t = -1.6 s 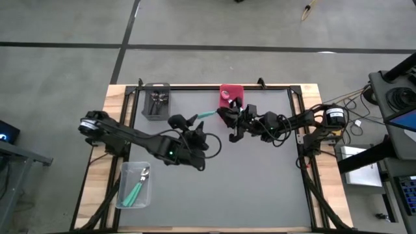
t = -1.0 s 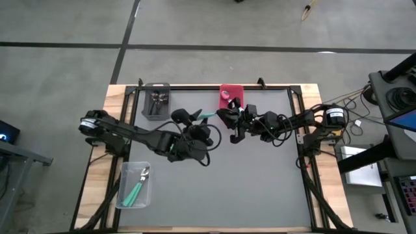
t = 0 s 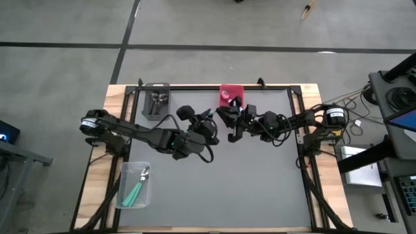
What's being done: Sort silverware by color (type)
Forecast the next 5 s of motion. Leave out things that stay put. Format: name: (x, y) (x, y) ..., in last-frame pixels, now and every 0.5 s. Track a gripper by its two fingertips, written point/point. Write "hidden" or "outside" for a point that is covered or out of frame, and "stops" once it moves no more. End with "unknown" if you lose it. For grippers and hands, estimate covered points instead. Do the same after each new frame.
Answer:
spoon with teal handle: (214, 112) (193, 125) (172, 137) (147, 164) (133, 183) (133, 187) (134, 187) (136, 186) stops
robot's left gripper: (210, 109)/(211, 110) (201, 105)/(203, 107) (168, 131)/(169, 132) (144, 168)/(146, 170) (124, 185)/(125, 186) (128, 189)/(129, 190) (128, 187)/(130, 188) (130, 188)/(132, 189) stops
robot's right gripper: (217, 109)/(217, 109) (212, 107)/(213, 104) (215, 100)/(216, 96) stops

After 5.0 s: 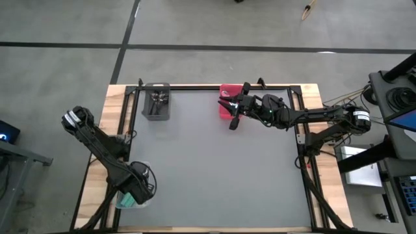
robot's left gripper: (131, 188)/(134, 189) (142, 187)/(145, 189) (175, 164)/(175, 165) (183, 147)/(183, 147) (178, 125)/(178, 125) (174, 117)/(174, 117) (167, 119)/(167, 119) (163, 122)/(163, 122) (166, 134)/(166, 134) (167, 137)/(167, 137) (169, 134)/(169, 134)
robot's right gripper: (218, 101)/(219, 98) (218, 101)/(219, 99) (218, 101)/(219, 99) (218, 107)/(218, 105) (220, 110)/(221, 107) (231, 109)/(231, 107) (245, 113)/(246, 111) (249, 116)/(250, 113) (251, 117)/(251, 115) (251, 121)/(251, 119) (253, 115)/(253, 114)

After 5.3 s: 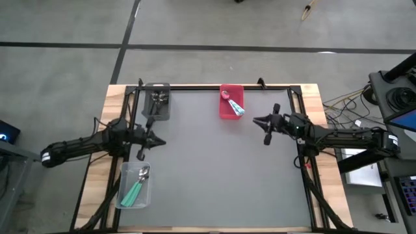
robot's left gripper: (166, 143)/(166, 143) (154, 158)/(154, 158) stops
robot's right gripper: (252, 119)/(253, 118) (255, 123)/(255, 122) (260, 124)/(261, 122) stops

